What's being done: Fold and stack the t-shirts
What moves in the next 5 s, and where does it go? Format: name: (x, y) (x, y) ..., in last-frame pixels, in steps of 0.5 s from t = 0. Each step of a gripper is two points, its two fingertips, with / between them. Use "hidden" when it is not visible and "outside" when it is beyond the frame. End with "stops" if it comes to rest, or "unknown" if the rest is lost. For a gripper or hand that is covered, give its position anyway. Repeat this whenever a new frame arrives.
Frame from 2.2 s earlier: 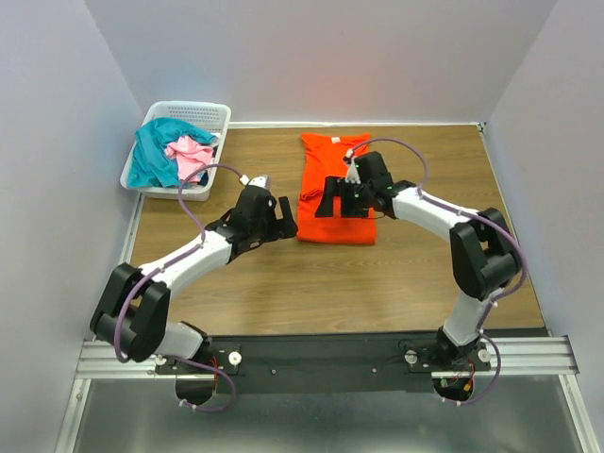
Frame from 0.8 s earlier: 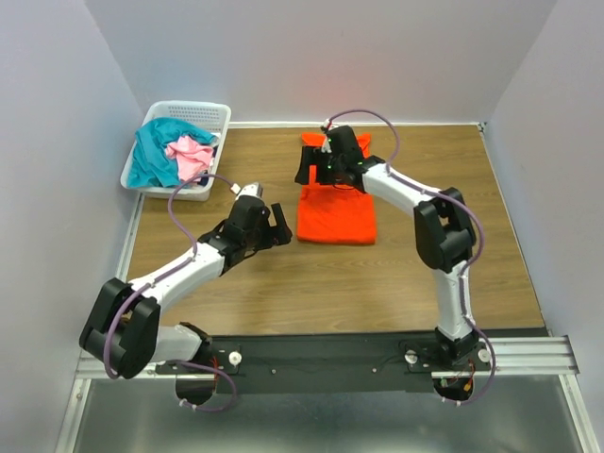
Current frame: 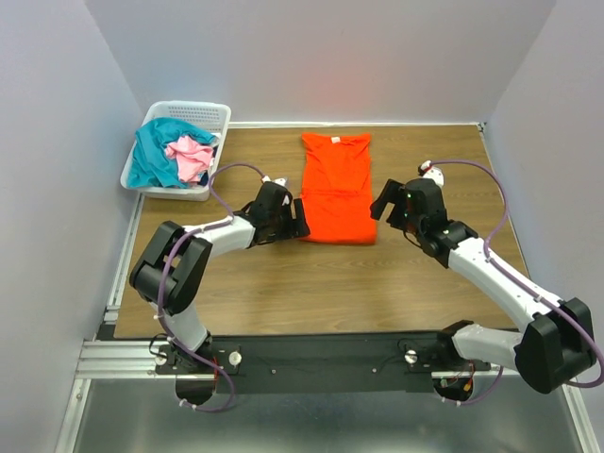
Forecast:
orange t-shirt: (336, 191) (336, 191) (336, 191) (336, 191) (336, 191) (334, 203) (331, 221) (335, 217) (336, 208) (335, 203) (331, 203)
robot's left gripper: (287, 234)/(309, 231) (295, 235)/(304, 234) (301, 236)/(301, 236) (303, 236)/(303, 236) (303, 236)/(303, 236) (303, 239)/(303, 239) (293, 269)/(293, 269) (293, 243)/(293, 243) (292, 210)/(292, 210) (296, 177)/(296, 177) (293, 176)/(293, 176)
robot's right gripper: (373, 206)/(401, 215) (374, 211)/(402, 221) (373, 221)/(400, 231) (367, 233)/(391, 245) (368, 239)/(379, 245) (369, 247)/(369, 247) (368, 271)/(368, 271) (376, 252)/(376, 252) (381, 218)/(381, 218) (383, 190)/(383, 190) (374, 191)/(374, 191)

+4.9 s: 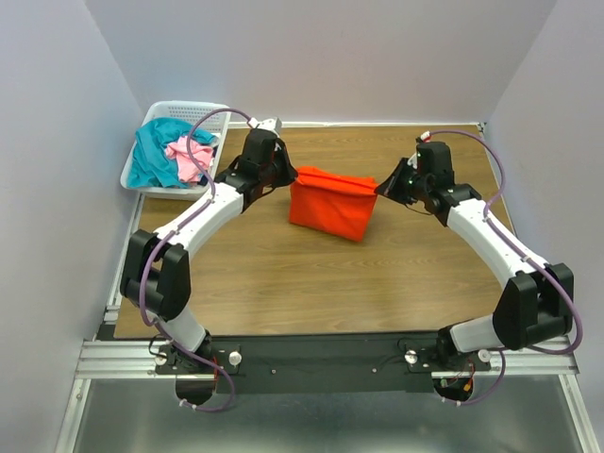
robot's left gripper: (295, 172)/(295, 172) (283, 194)/(283, 194) (291, 176)/(291, 176) (296, 159)/(296, 159) (299, 155)/(299, 155) (293, 158)/(308, 155) (293, 154)/(314, 151) (310, 169)/(330, 167) (312, 159)/(331, 157) (309, 166)/(328, 163) (304, 177)/(323, 174)
robot's right gripper: (377, 190)/(377, 190) (371, 208)/(371, 208) (372, 199)/(372, 199) (377, 180)/(377, 180) (374, 177)/(374, 177) (373, 174)/(376, 176) (365, 161)/(384, 173) (346, 175)/(365, 186) stops

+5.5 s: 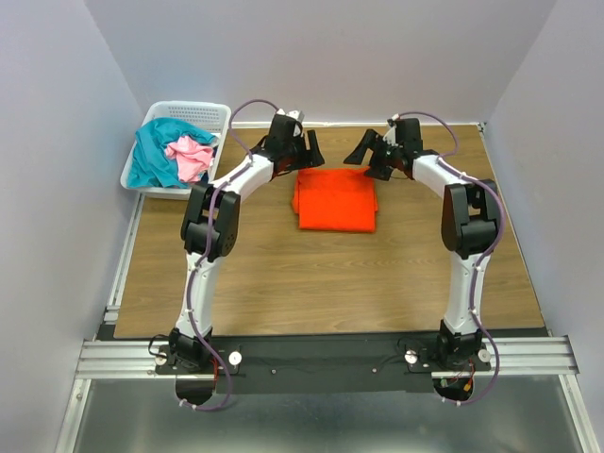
orange t-shirt: (336, 199) (336, 199) (337, 199) (337, 199) (337, 199) (337, 199) (336, 199) (355, 218) (397, 237) (446, 241) (473, 243)
robot's left gripper: (302, 164)/(322, 161) (303, 171)/(322, 167) (297, 163)/(321, 160) (268, 183)/(295, 178) (259, 222)/(285, 216) (254, 222)/(281, 215) (253, 222)/(279, 215) (251, 221)/(278, 215) (250, 218)/(278, 213) (249, 214)/(277, 210) (246, 213)/(274, 209)
robot's right gripper: (344, 162)/(363, 174) (343, 164)/(361, 176) (351, 159)/(371, 169) (377, 189)/(402, 198) (369, 203)/(393, 212) (360, 206)/(380, 211) (366, 209)/(368, 210) (388, 231)/(389, 231) (435, 248)/(436, 249) (487, 247)/(487, 247) (508, 251)/(518, 252)

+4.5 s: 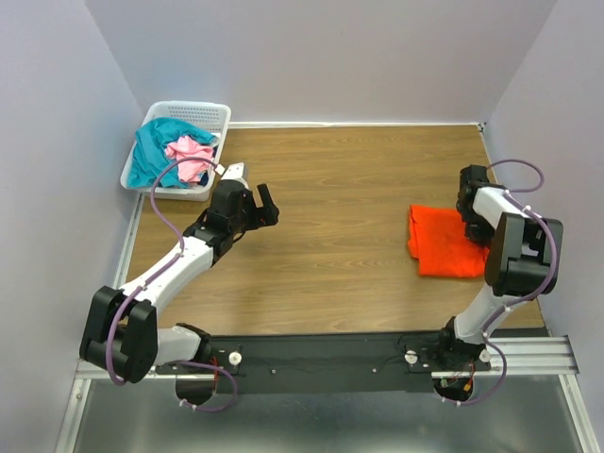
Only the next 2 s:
orange t-shirt: (449, 242) (473, 243) stops
robot's left gripper: (249, 214)/(277, 210) (245, 213)/(273, 209) (241, 208)/(269, 202) (233, 197)/(262, 187) (221, 191)/(249, 178)
robot's right gripper: (489, 248)/(490, 248) (508, 251)/(519, 252) (504, 216)/(536, 231) (410, 176)/(439, 184) (398, 187)/(422, 198)

